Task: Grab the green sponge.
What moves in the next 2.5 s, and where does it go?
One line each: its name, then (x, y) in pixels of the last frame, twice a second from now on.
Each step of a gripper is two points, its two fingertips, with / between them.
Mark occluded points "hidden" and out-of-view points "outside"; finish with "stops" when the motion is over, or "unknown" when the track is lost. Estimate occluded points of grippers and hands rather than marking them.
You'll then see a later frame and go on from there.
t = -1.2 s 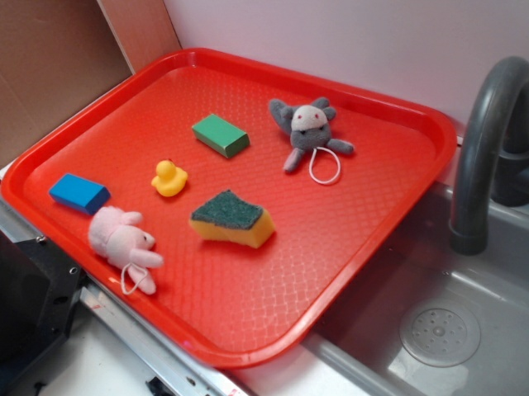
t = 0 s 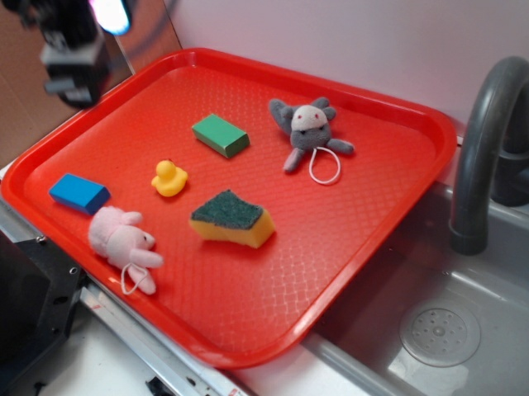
green and yellow sponge: (232, 219) (232, 219) (232, 219) (207, 176) (165, 103) (122, 29)
robot's right gripper: (130, 30)/(109, 85) (203, 119)/(157, 173) (243, 181)/(198, 226) (251, 203)/(217, 239) (231, 177)/(214, 212) (145, 32)/(155, 57)

